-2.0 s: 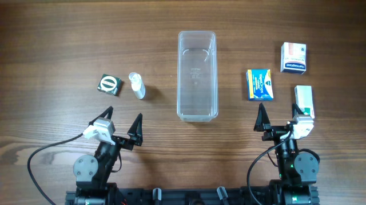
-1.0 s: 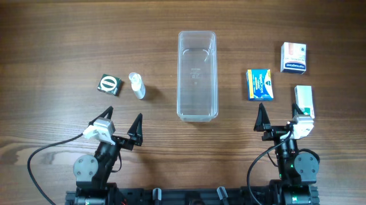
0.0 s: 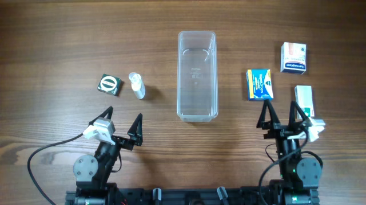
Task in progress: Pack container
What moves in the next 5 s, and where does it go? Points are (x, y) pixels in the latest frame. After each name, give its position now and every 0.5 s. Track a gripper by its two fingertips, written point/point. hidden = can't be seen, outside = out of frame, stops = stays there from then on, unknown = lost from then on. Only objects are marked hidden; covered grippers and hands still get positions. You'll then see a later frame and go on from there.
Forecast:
robot's right gripper: (268, 100)/(292, 101) (264, 83)/(297, 78) (250, 47)/(278, 48) (245, 76)/(270, 77) (247, 84)/(273, 84) (246, 83)/(271, 84) (243, 79)/(268, 81) (249, 81)/(275, 82) (246, 81)/(272, 80) (245, 89)/(269, 87) (246, 90)/(268, 89)

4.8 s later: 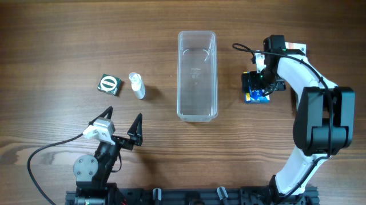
blue and yellow VapoDrops box: (256, 88) (258, 87) (245, 69) (226, 58) (204, 50) (200, 53) (196, 57) (195, 58) stops
robot's right gripper: (244, 90)/(269, 88) (247, 90)/(267, 89) (242, 81)/(262, 80) (205, 50)/(228, 48) (192, 51)/(214, 51) (186, 55)/(207, 55) (185, 54)/(207, 55) (189, 55)/(210, 56) (277, 27)/(310, 29) (291, 48)/(320, 49) (283, 55)/(309, 57)

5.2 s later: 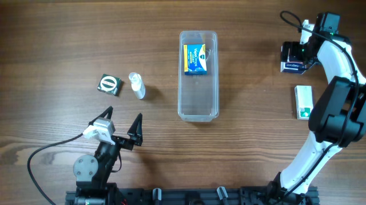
white and navy Hansaplast box: (293, 58) (293, 58) (293, 58) (290, 39) (215, 42) (201, 46) (196, 51) (194, 55) (194, 60) stops
robot's right gripper: (283, 55)/(308, 57) (279, 62)/(304, 65) (281, 63)/(301, 65) (274, 43)/(295, 44) (203, 50)/(224, 47) (190, 52)/(210, 52) (186, 50)/(206, 51) (185, 49)/(205, 50) (186, 50)/(207, 51) (208, 58)/(212, 57) (203, 74)/(204, 74)

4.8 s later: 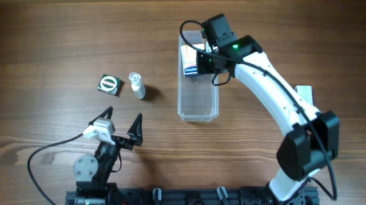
robot's right gripper: (204, 65)/(204, 65) (200, 78)/(200, 78) (196, 79)/(197, 79) (193, 73)/(194, 73) (192, 71)/(193, 71) (194, 73)/(195, 73) (230, 51)/(261, 52) (298, 62)/(334, 64) (306, 86)/(337, 88) (298, 94)/(326, 97) (292, 103)/(319, 107)

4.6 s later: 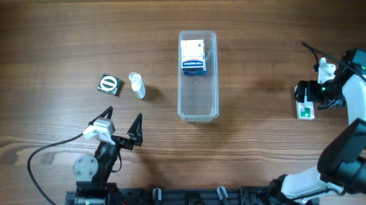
slim white and green box: (304, 102) (304, 102) (304, 102) (304, 102) (304, 102) (304, 103) (304, 103) (304, 103) (299, 84) (236, 39) (199, 34)
robot's right gripper: (296, 97)/(324, 100) (292, 103)/(319, 107) (291, 102)/(317, 107) (289, 102)/(315, 105) (290, 102)/(312, 105) (294, 101)/(311, 103) (297, 97)/(313, 100) (296, 101)/(309, 103) (295, 89)/(307, 91) (221, 27)/(233, 25) (192, 31)/(203, 30)

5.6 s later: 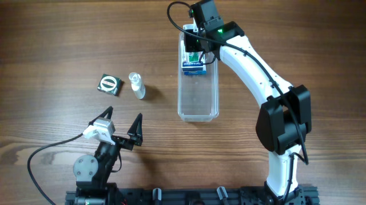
slim white and green box: (192, 43) (192, 45) (191, 50) stops
robot's right gripper: (186, 41)/(198, 41) (186, 44)/(199, 43) (186, 46)/(200, 45) (186, 45)/(200, 44) (194, 46)/(194, 46) (194, 46)/(194, 46) (194, 49)/(194, 49) (194, 50)/(194, 50) (211, 25)/(219, 24) (307, 34)/(336, 46) (302, 51)/(327, 64)

